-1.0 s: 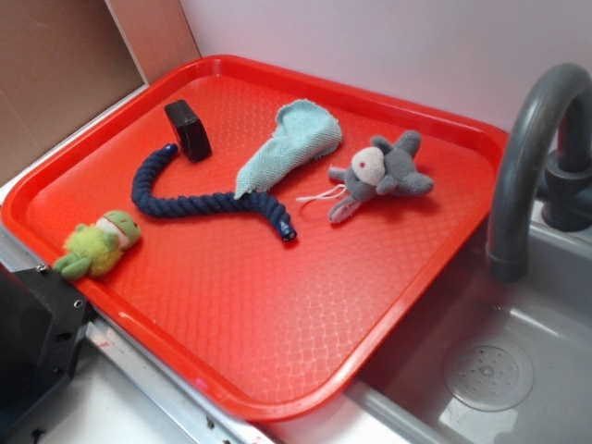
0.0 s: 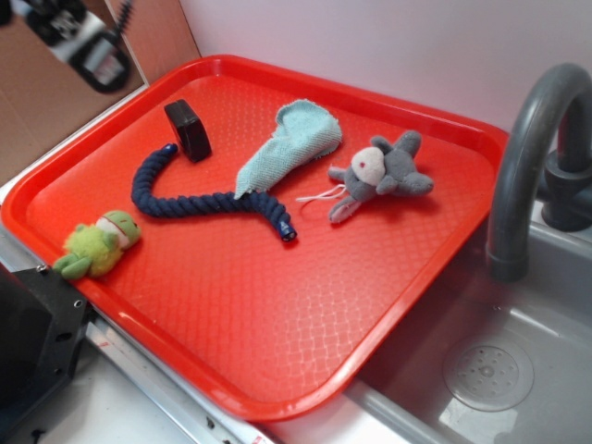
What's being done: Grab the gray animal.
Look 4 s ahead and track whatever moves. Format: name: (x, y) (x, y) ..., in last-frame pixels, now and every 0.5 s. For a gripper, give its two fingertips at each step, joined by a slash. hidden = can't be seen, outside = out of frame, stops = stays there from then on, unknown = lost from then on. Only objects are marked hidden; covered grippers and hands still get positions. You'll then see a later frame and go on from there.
gray plush animal: (382, 174) (382, 174) (382, 174) (383, 178) (383, 177) (375, 170) (319, 128) (262, 86) (228, 61)
robot's right gripper: (75, 45)/(112, 78) (224, 90)/(251, 126) (332, 130)/(360, 170) (377, 166)/(398, 205) (380, 173)/(396, 203) (386, 178)/(396, 195) (379, 174)/(392, 192) (322, 113)/(339, 129) (177, 45)/(201, 54)

